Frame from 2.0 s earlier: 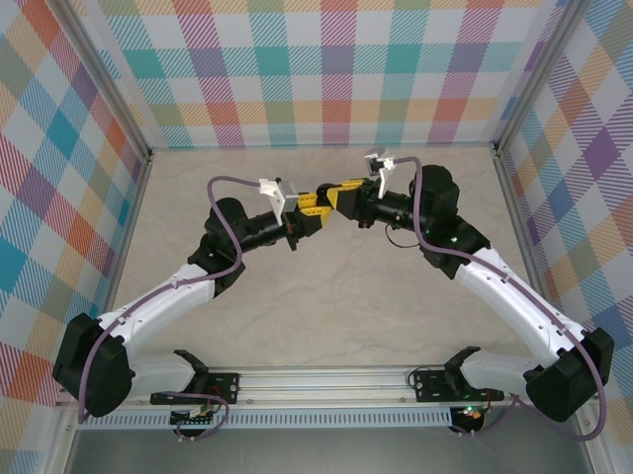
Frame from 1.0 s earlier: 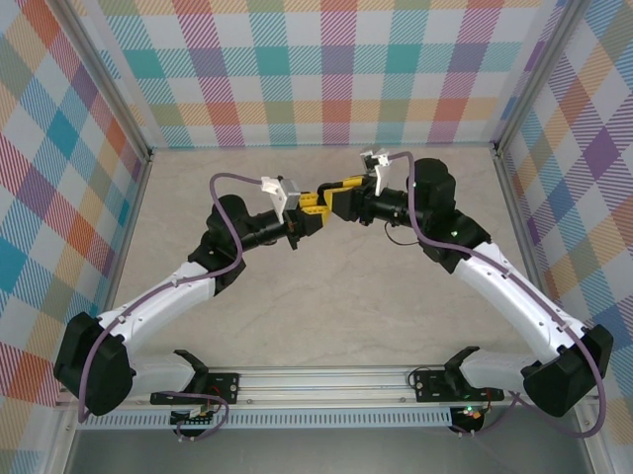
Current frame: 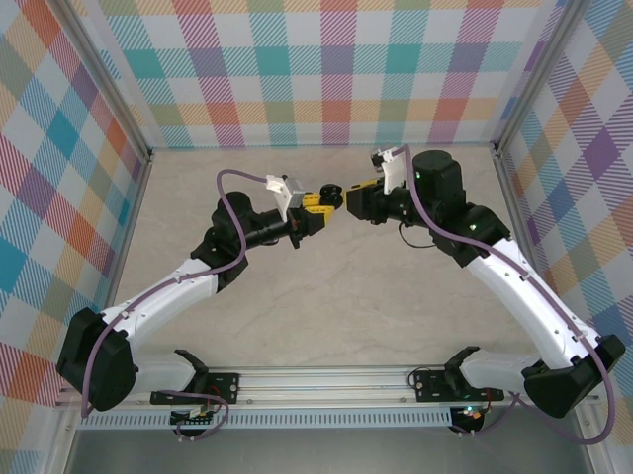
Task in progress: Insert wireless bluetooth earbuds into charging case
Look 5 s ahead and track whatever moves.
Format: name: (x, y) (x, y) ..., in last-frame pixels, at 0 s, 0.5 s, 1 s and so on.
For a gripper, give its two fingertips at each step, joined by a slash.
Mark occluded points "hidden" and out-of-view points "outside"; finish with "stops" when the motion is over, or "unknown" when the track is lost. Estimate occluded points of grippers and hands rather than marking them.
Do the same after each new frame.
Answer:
black round charging case: (331, 197) (331, 197) (332, 198) (332, 199) (333, 200) (336, 201) (342, 209) stops
robot's left gripper: (330, 203)/(333, 208) (330, 202)/(333, 208) (331, 204)/(334, 209) (331, 204)/(334, 210) (331, 205)/(334, 211) (334, 207)/(337, 213) (341, 215)/(342, 222) (343, 216)/(344, 223) (344, 216)/(346, 223) stops
robot's right gripper: (347, 193)/(357, 188) (341, 197)/(350, 192) (341, 195)/(352, 190) (340, 195)/(354, 189) (358, 196)/(371, 192) (365, 204)/(374, 202) (354, 206)/(361, 204) (350, 206)/(356, 204) (351, 207)/(357, 204) (355, 208)/(361, 205) (360, 208)/(367, 205)

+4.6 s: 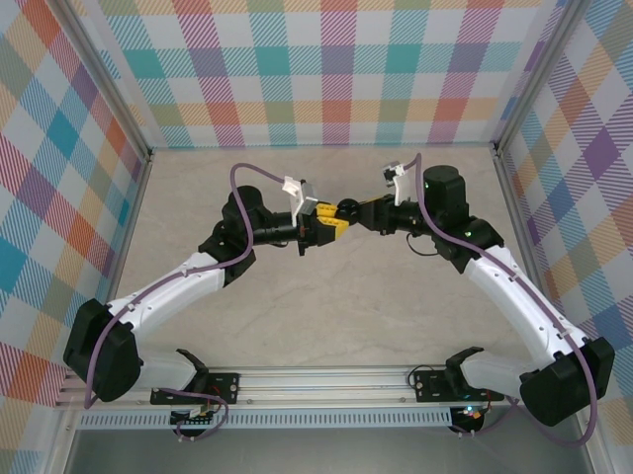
black round charging case: (347, 211) (346, 208) (344, 205) (342, 209) (339, 225) (337, 239) (337, 244) hidden (336, 246) stops
robot's left gripper: (346, 217)/(347, 223) (349, 215)/(350, 221) (348, 209)/(351, 215) (338, 208)/(341, 212) (334, 225)/(338, 226) (335, 242)/(340, 243) (333, 249)/(338, 249) (326, 249)/(342, 251) (300, 230)/(320, 234) (248, 220)/(273, 225) (213, 233)/(238, 235)
robot's right gripper: (355, 208)/(362, 205) (361, 207)/(368, 204) (366, 204)/(376, 201) (376, 209)/(391, 207) (377, 223)/(392, 220) (376, 223)/(392, 220) (375, 225)/(390, 221) (376, 225)/(394, 221) (392, 235)/(420, 230) (411, 232)/(444, 228) (430, 230)/(465, 230)

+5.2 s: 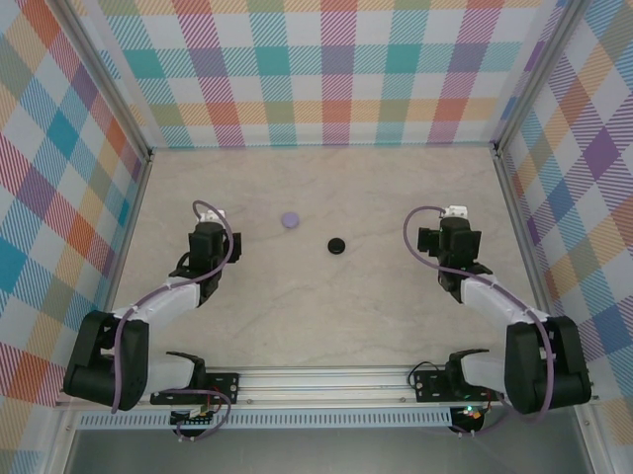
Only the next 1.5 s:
robot's right gripper: (434, 231)/(469, 234) (427, 233)/(462, 235) (421, 230)/(454, 231) (419, 230)/(453, 230)

